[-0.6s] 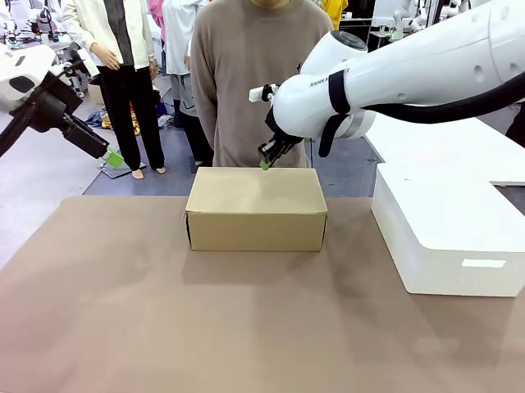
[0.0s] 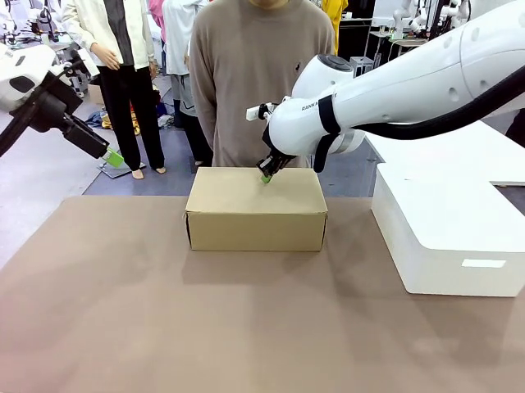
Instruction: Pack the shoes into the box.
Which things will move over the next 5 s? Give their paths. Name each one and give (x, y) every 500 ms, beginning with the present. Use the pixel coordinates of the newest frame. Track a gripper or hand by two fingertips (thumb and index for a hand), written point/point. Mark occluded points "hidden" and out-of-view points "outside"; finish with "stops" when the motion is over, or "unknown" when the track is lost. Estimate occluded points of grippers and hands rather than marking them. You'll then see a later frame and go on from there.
brown cardboard shoe box: (256, 209) (256, 209) (256, 209) (256, 209) (256, 209) (256, 209) (256, 208) (258, 188) (296, 132) (369, 124) (424, 141)
hand on the left: outside outside outside outside (197, 180)/(191, 190) (195, 175)/(187, 194) (200, 171)/(188, 195) (207, 152)/(193, 173) (251, 103)/(250, 133) (343, 110)/(351, 132) (416, 141)/(428, 152)
hand on the right: outside outside outside outside (332, 194)/(341, 198) (324, 183)/(334, 201) (313, 174)/(327, 200) (312, 155)/(327, 177) outside outside outside
robot's right gripper: (266, 180)/(266, 180) (265, 180)/(265, 180) (264, 162)/(264, 162) (273, 165)/(273, 165) (308, 176)/(308, 176) (356, 185)/(353, 190) (372, 178)/(358, 195) (379, 171)/(356, 194) stops

